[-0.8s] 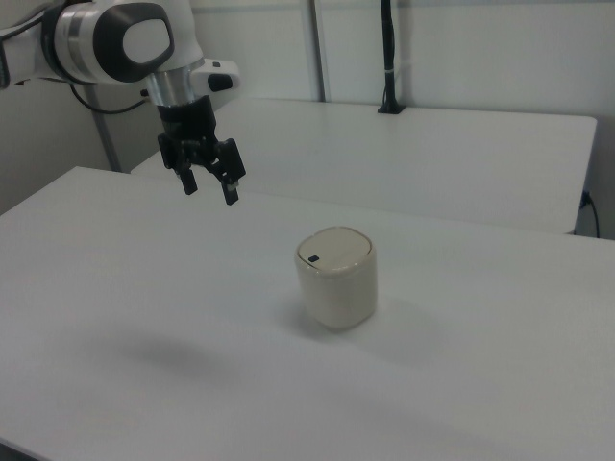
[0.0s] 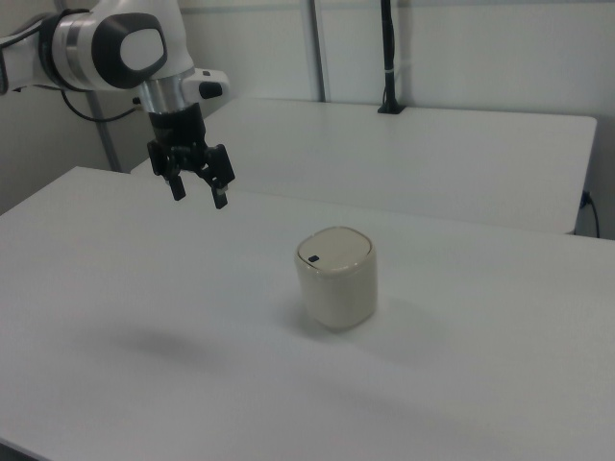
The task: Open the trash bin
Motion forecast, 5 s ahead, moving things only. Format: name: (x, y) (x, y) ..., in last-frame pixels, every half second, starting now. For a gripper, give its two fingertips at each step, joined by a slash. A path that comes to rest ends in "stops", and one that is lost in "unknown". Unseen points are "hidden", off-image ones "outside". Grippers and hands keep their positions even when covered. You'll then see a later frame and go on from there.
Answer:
gripper: (221, 207)/(183, 200) (206, 208)/(191, 206) (231, 211)/(231, 211) (305, 239)/(304, 239) (315, 254)/(315, 253) (324, 258)/(323, 258) (309, 234)/(309, 234) (231, 194)/(228, 193) (230, 201)/(226, 200) (228, 199)/(224, 198) (211, 185)/(203, 183)

